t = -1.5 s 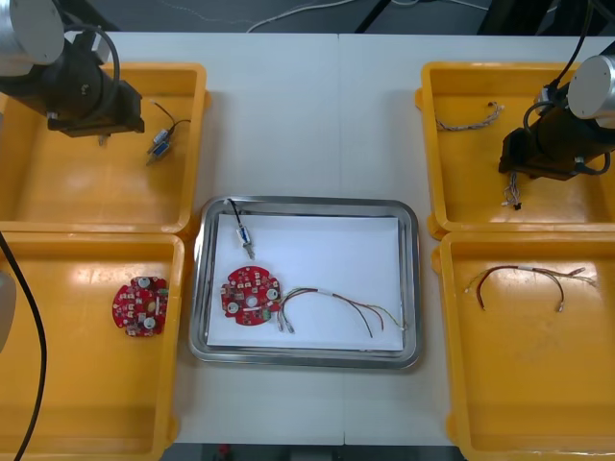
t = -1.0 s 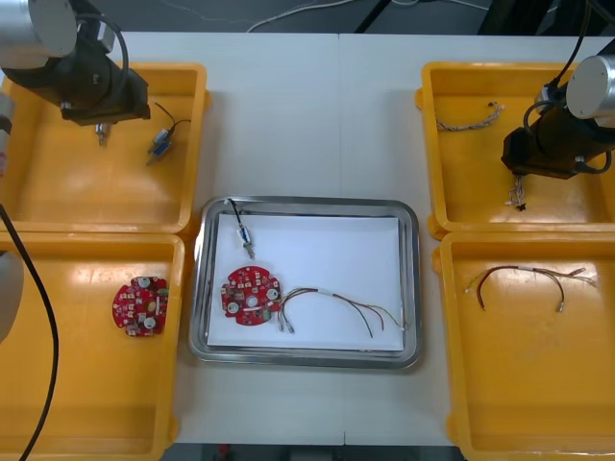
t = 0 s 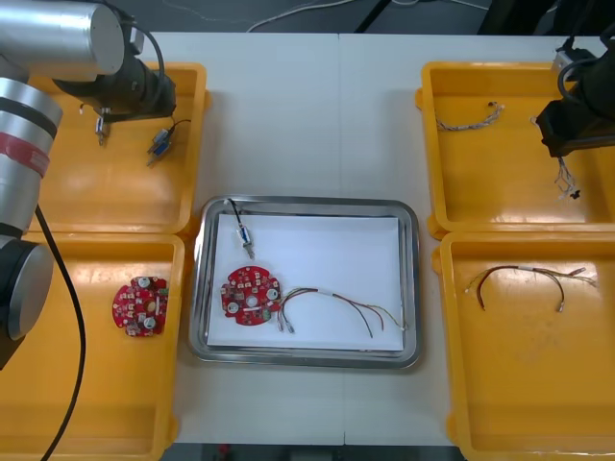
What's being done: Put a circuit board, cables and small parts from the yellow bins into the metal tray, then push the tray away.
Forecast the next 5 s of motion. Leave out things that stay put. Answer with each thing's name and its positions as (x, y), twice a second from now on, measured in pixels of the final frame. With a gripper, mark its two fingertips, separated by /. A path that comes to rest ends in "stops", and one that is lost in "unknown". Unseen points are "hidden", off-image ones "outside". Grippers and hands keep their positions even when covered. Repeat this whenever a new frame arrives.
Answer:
grey twisted cable: (554, 154) (510, 162) (466, 170) (424, 182) (394, 210) (363, 239) (345, 254) stops
small blue and silver solenoid: (160, 138) (160, 138) (160, 138) (159, 139) (151, 143) (142, 147) (134, 151) (127, 154) (131, 151) (136, 148) (136, 148)
robot's left gripper: (170, 110)/(146, 113) (170, 102)/(148, 104) (161, 108)/(159, 108) (160, 115)/(159, 115) (152, 120)/(151, 120) (148, 103)/(147, 103) (127, 123)/(127, 123) (111, 127)/(110, 127) (123, 130)/(99, 123) (124, 129)/(100, 121) (140, 136)/(114, 129)
robot's right gripper: (555, 154)/(555, 154) (581, 139)/(582, 139) (515, 152)/(515, 151) (420, 193)/(420, 193) (358, 227)/(358, 226) (348, 247)/(348, 247) (342, 264)/(343, 243) (348, 262)/(349, 232) (371, 231)/(376, 200) (412, 226)/(431, 201) (457, 211)/(486, 199)

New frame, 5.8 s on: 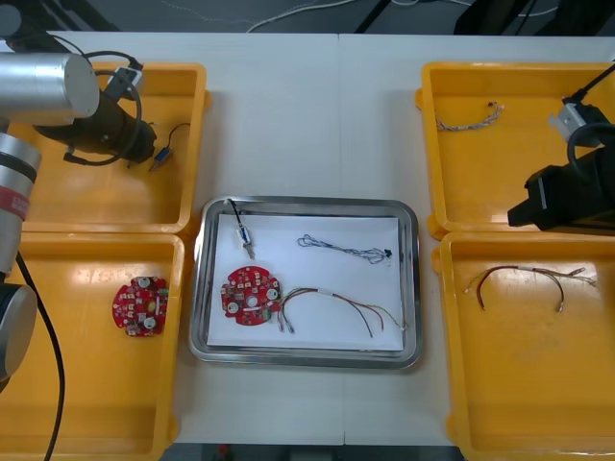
small blue and silver solenoid: (136, 148) (138, 148) (140, 150) (134, 149) (142, 148) (179, 150) (232, 158) hidden hidden hidden hidden
robot's left gripper: (152, 151)/(127, 144) (147, 152)/(139, 150) (148, 154)/(140, 152) (144, 153)/(135, 150) (142, 154)/(132, 151) (184, 154)/(174, 153) (248, 170)/(236, 172) (260, 222)/(249, 222) (271, 215)/(261, 215) (271, 222)/(261, 222) (276, 227)/(267, 227)
robot's right gripper: (511, 222)/(545, 225) (564, 240)/(602, 247) (579, 247)/outside (579, 249)/outside (579, 257)/outside stops

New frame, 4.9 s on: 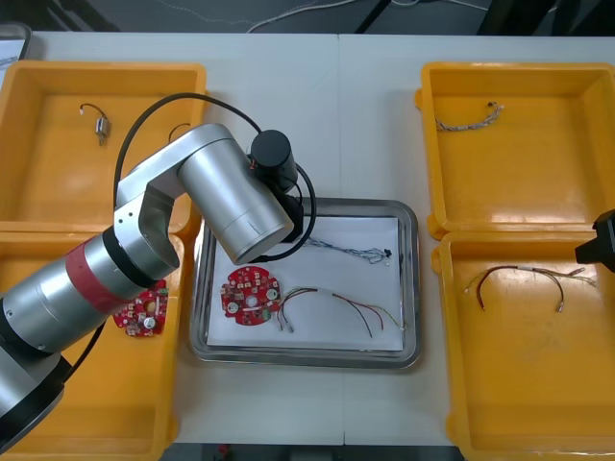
robot's left gripper: (275, 228)/(265, 228) (276, 228)/(266, 227) (285, 230)/(255, 229) (260, 221)/(227, 224) (201, 191)/(167, 190) (94, 178)/(60, 181) (41, 212)/(7, 213) stops
robot's right gripper: (578, 259)/outside (578, 259)/outside (578, 259)/outside (578, 259)/outside (563, 264)/(599, 262) (496, 300)/(525, 282) (423, 315)/(444, 287) (359, 318)/(371, 286) (326, 346)/(331, 311) (307, 364)/(310, 329) (301, 373)/(304, 339)

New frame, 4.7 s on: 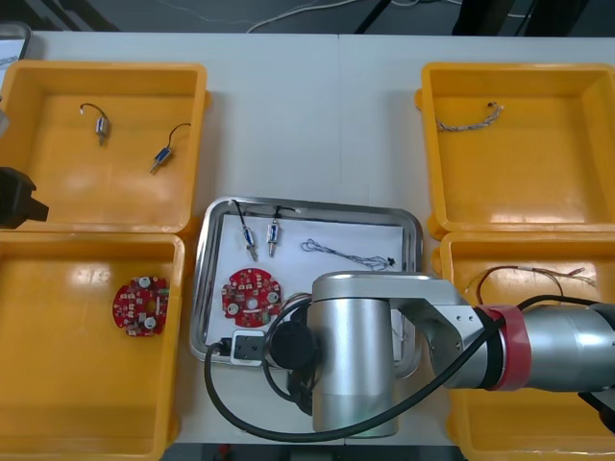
grey twisted cable: (348, 256) (349, 260) (350, 263) (350, 263) (349, 259) (347, 248) (346, 237) (349, 213) (355, 179) (357, 151) (351, 130)
small blue and silver solenoid: (274, 232) (275, 234) (276, 236) (276, 236) (275, 232) (274, 222) (273, 212) (277, 189) (286, 157) (289, 130) (283, 113)
small blue and silver solenoid: (248, 236) (250, 237) (251, 239) (251, 239) (250, 236) (249, 227) (248, 218) (252, 194) (262, 160) (265, 133) (260, 117)
metal tray: (307, 286) (308, 289) (308, 292) (308, 292) (308, 287) (307, 276) (306, 265) (309, 238) (315, 202) (318, 171) (316, 150)
red circuit board: (252, 298) (252, 299) (252, 301) (252, 301) (252, 297) (251, 286) (251, 276) (256, 250) (265, 213) (270, 184) (267, 166)
multicoloured wire harness: (338, 313) (338, 317) (338, 320) (338, 320) (338, 315) (338, 303) (337, 292) (341, 265) (348, 228) (350, 197) (347, 176)
robot's right gripper: (303, 371)/(305, 337) (301, 374)/(303, 339) (302, 391)/(304, 355) (303, 386)/(305, 350) (304, 384)/(307, 349) (303, 371)/(304, 361) (301, 356)/(302, 346) (309, 314)/(310, 305) (321, 268)/(322, 260) (320, 239)/(321, 232) (320, 215)/(321, 208)

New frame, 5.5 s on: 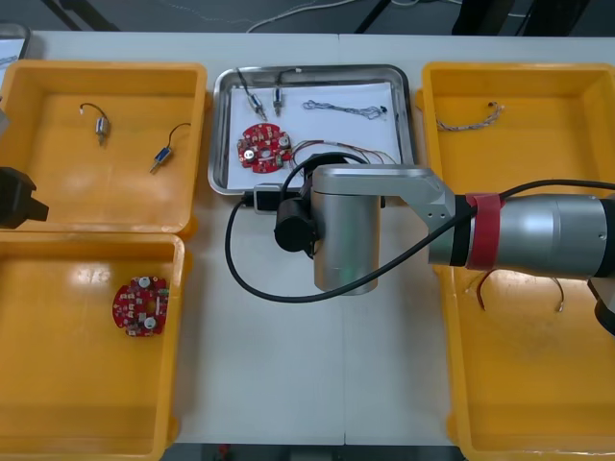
grey twisted cable: (345, 109) (347, 93) (347, 80) (345, 75) (342, 71) stops
small blue and silver solenoid: (278, 96) (280, 80) (282, 67) (280, 63) stops
small blue and silver solenoid: (255, 101) (258, 84) (260, 70) (257, 67) stops
metal tray: (314, 130) (315, 111) (315, 95) (313, 92) stops
red circuit board: (264, 148) (267, 130) (269, 115) (267, 111) stops
multicoloured wire harness: (344, 155) (345, 136) (346, 120) (343, 117) stops
robot's right gripper: (320, 192)/(320, 186) (325, 172)/(325, 166) (321, 153)/(321, 148) (317, 147)/(318, 140) (318, 161)/(317, 132) (319, 178)/(325, 147) (384, 197)/(403, 168) (452, 203)/(483, 185) (528, 221)/(565, 215) (574, 252)/(613, 253) (577, 276)/(613, 280)

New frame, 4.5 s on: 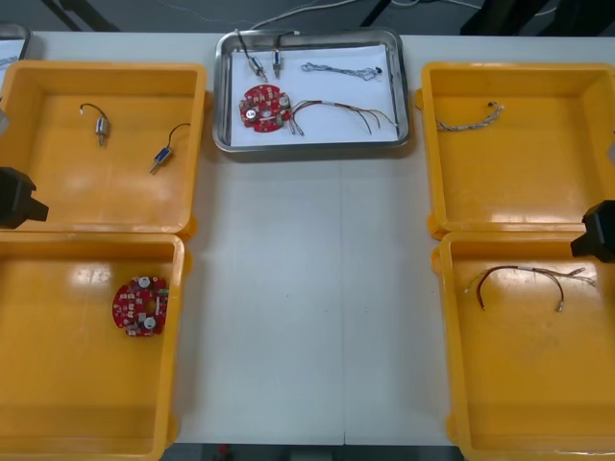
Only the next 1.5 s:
robot's right gripper: (574, 252)/(613, 253) (577, 276)/(613, 280) (573, 275)/(611, 276) (573, 275)/(610, 275)

